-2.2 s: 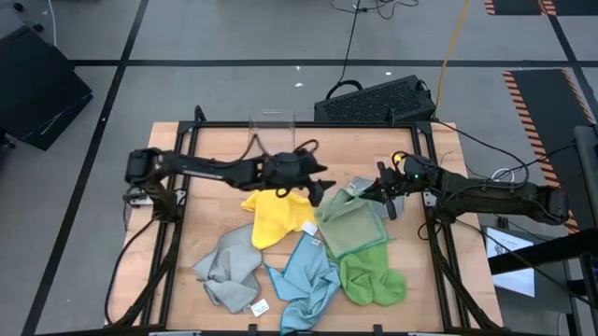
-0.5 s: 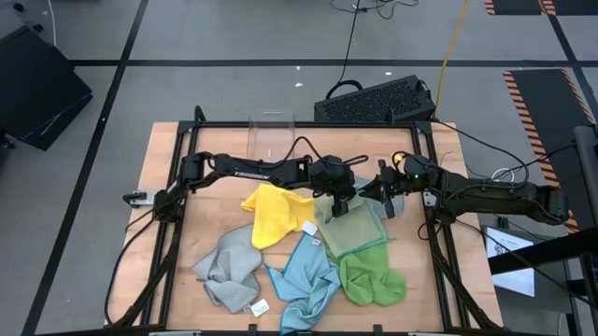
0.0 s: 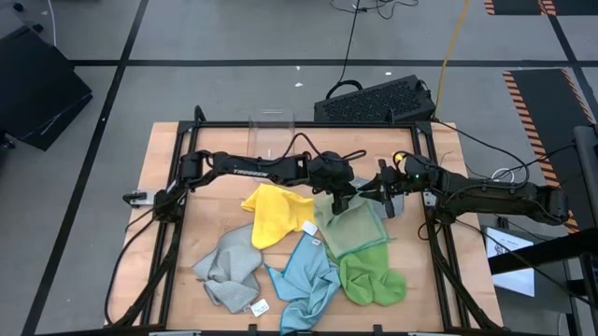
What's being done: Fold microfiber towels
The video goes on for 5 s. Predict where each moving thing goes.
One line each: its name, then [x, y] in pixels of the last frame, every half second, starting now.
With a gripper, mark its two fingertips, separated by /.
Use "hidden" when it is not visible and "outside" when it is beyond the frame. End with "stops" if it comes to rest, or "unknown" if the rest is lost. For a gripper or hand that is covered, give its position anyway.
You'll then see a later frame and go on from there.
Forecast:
robot's left gripper: [358, 193]/[358, 193] [357, 194]/[358, 195] [330, 211]/[334, 222] [312, 212]/[324, 230] [321, 207]/[327, 216] [321, 206]/[323, 208] [316, 209]/[323, 220] [322, 214]/[324, 218] [321, 216]/[327, 227] [324, 213]/[328, 220] [324, 202]/[324, 203]

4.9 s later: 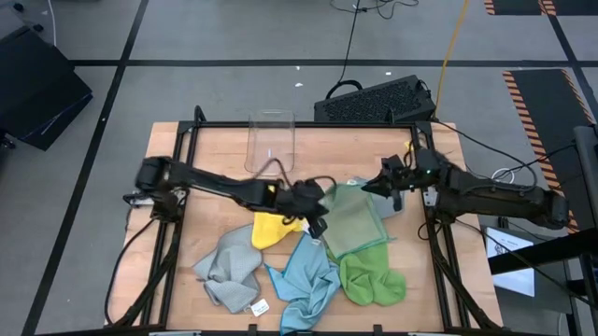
pale green microfiber towel: [350, 219] [341, 197] [342, 200] [339, 206] [337, 211] stops
robot's left gripper: [328, 210]/[328, 210] [320, 181]/[320, 182] [321, 170]/[321, 170] [323, 169]/[323, 170] [314, 207]/[314, 207] [313, 216]/[313, 217] [314, 219]/[314, 220] [312, 224]/[314, 231] [321, 208]/[324, 216] [321, 173]/[324, 185] [330, 175]/[331, 187]
robot's right gripper: [361, 187]/[361, 187] [378, 172]/[378, 172] [371, 172]/[371, 172] [363, 168]/[363, 168] [358, 193]/[358, 193] [359, 210]/[359, 210] [359, 219]/[359, 219] [361, 229]/[362, 227] [361, 222]/[361, 221] [361, 198]/[365, 195] [363, 188]/[368, 185]

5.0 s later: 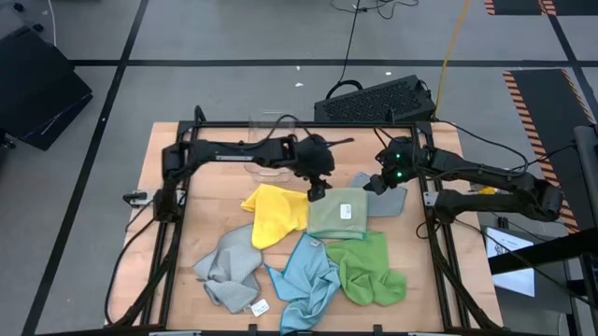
pale green microfiber towel: [337, 213] [337, 213] [337, 213] [336, 213] [338, 215] [340, 214] [341, 213] [343, 209] [342, 192] [343, 188] [347, 189]
robot's left gripper: [330, 175]/[331, 187] [322, 183]/[324, 195] [319, 192]/[319, 200] [318, 199]/[318, 200] [322, 198]/[322, 198] [327, 195]/[327, 195] [329, 187]/[331, 191] [314, 188]/[324, 202] [315, 172]/[328, 189] [324, 166]/[335, 184] [323, 177]/[330, 191]
robot's right gripper: [363, 188]/[368, 185] [366, 190]/[370, 186] [366, 190]/[369, 184] [365, 190]/[369, 185] [345, 188]/[348, 180] [335, 200]/[334, 190] [335, 196]/[335, 196] [338, 189]/[338, 189] [344, 182]/[344, 181] stops

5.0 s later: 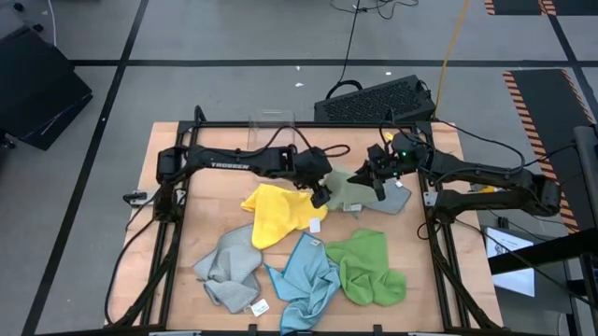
pale green microfiber towel: [347, 189] [353, 189] [356, 189] [358, 189] [360, 189] [357, 193] [353, 200] [349, 208] [342, 211] [337, 214] [333, 217]
robot's left gripper: [323, 177]/[330, 191] [324, 174]/[328, 187] [330, 165]/[336, 182] [344, 173]/[349, 189] [349, 192]/[348, 198] [338, 197]/[339, 197] [340, 212]/[340, 213] [334, 210]/[335, 211] [329, 213]/[329, 214] [325, 216]/[325, 217] [322, 218]/[322, 218]
robot's right gripper: [347, 180]/[347, 180] [356, 180]/[355, 180] [361, 178]/[361, 178] [364, 179]/[364, 179] [364, 180]/[364, 179] [364, 180]/[363, 179] [366, 199]/[365, 196] [353, 200]/[349, 187] [344, 200]/[337, 182] [332, 202]/[323, 185] [332, 197]/[320, 183]

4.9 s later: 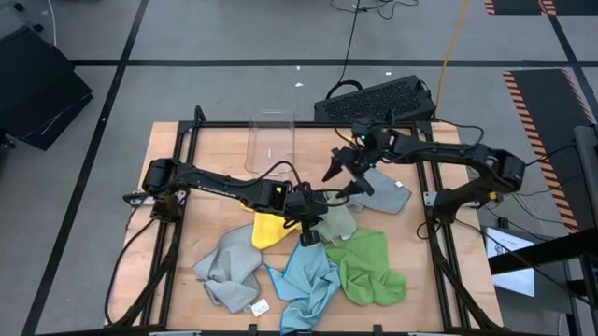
pale green microfiber towel: [334, 217] [333, 217] [331, 217] [329, 218] [331, 218] [334, 218] [343, 218] [352, 217] [361, 215] [363, 210] [365, 203]
blue-gray microfiber towel: [379, 193] [379, 193] [378, 193] [377, 193] [377, 193] [375, 193] [370, 191] [365, 189] [363, 189] [367, 188] [372, 189]
robot's left gripper: [322, 218]/[322, 218] [319, 215]/[319, 216] [317, 217]/[318, 218] [315, 220]/[315, 221] [314, 220]/[314, 221] [319, 225]/[320, 227] [319, 218]/[326, 230] [346, 169]/[353, 188] [353, 168]/[357, 178] [358, 196]/[359, 210] [357, 199]/[357, 200]
robot's right gripper: [334, 197]/[323, 182] [331, 204]/[319, 198] [331, 196]/[327, 192] [335, 200]/[326, 188] [328, 209]/[320, 200] [342, 201]/[342, 201] [355, 194]/[355, 194] [364, 202]/[364, 202] [373, 199]/[373, 198] [372, 193]/[372, 192] [374, 173]/[374, 172]

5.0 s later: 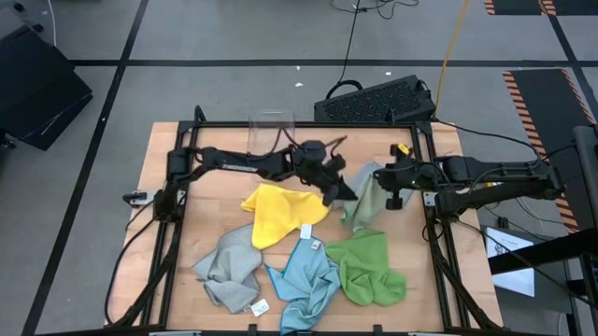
pale green microfiber towel: [365, 203] [359, 189] [353, 178] [352, 183] [353, 188] stops
robot's left gripper: [357, 199]/[357, 200] [339, 169]/[343, 181] [335, 141]/[348, 160] [345, 181]/[353, 201] [340, 154]/[349, 179] [349, 167]/[359, 190] [342, 166]/[357, 186] [336, 167]/[349, 184] [337, 174]/[343, 183] [336, 174]/[342, 183] [336, 181]/[340, 189]
robot's right gripper: [374, 173]/[374, 172] [369, 160]/[369, 160] [365, 158]/[365, 158] [360, 168]/[360, 168] stops

